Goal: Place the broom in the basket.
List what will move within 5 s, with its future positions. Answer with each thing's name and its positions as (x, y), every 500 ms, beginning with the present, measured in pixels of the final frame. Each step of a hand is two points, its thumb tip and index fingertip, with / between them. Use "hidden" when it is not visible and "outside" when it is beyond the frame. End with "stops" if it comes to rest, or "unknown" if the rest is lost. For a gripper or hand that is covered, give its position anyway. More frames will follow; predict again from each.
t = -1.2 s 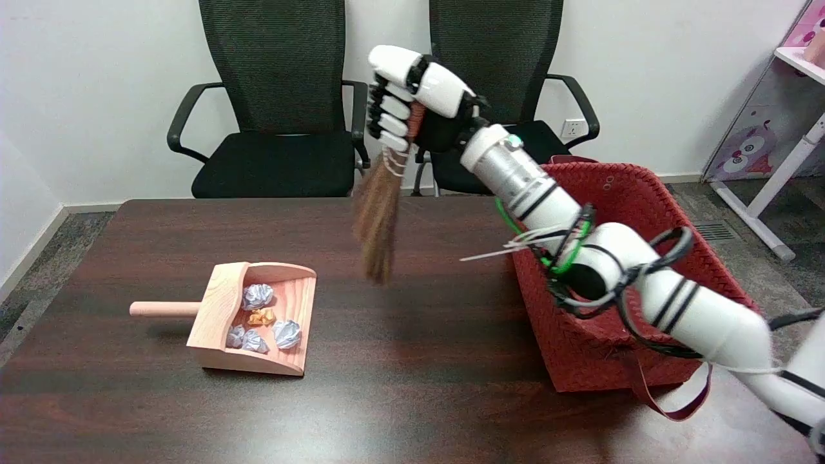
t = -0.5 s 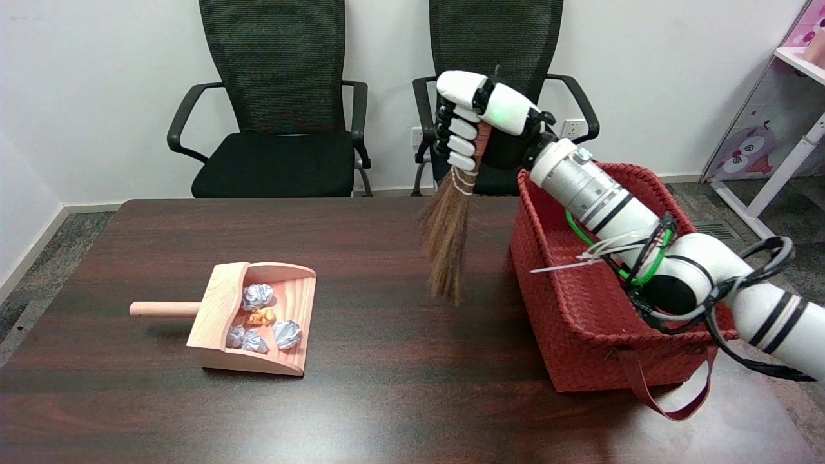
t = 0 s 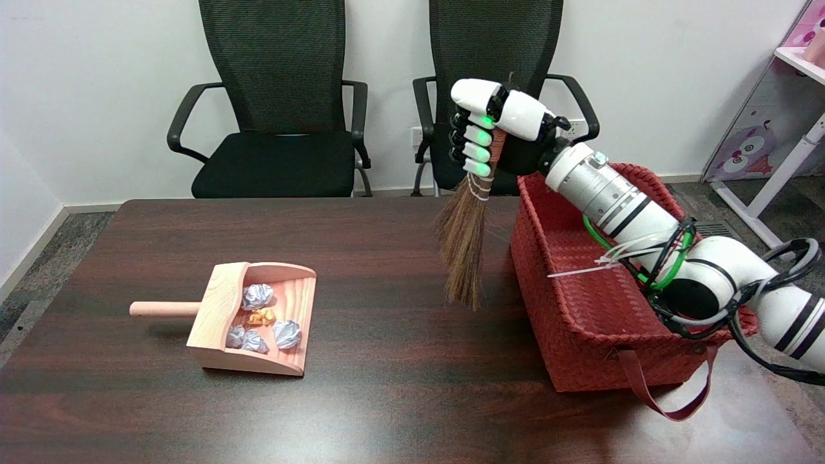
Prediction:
small straw broom: (472, 220) (491, 190) (532, 135) (559, 134) (582, 147) (598, 166) (590, 202) (582, 239) (574, 266) (569, 281) (574, 293)
white five-fingered robot hand: (455, 92)/(491, 125) (476, 60)/(514, 91) (529, 10)/(565, 20) (560, 9)/(594, 22) (582, 21)/(617, 46) (597, 40)/(632, 74) (577, 93)/(616, 124) (558, 145)/(599, 173) (536, 185)/(563, 197) (512, 200)/(507, 181) (505, 180)/(499, 146)

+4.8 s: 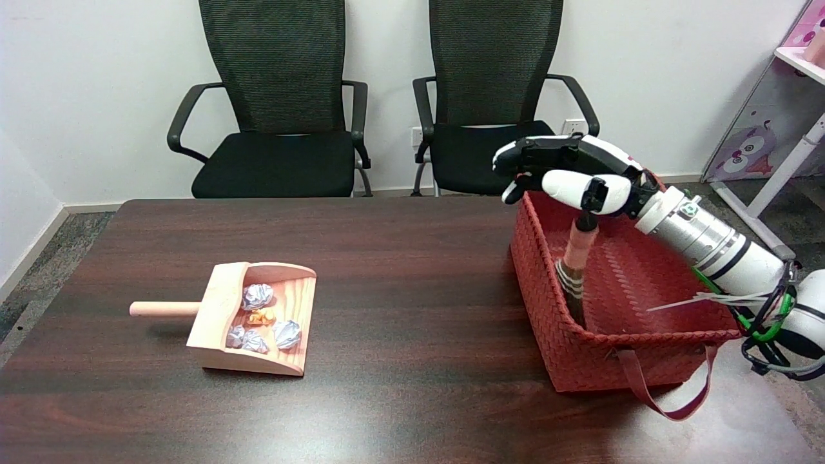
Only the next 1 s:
white five-fingered robot hand: (505, 198)/(495, 164) (504, 152)/(504, 119) (561, 77)/(570, 43)

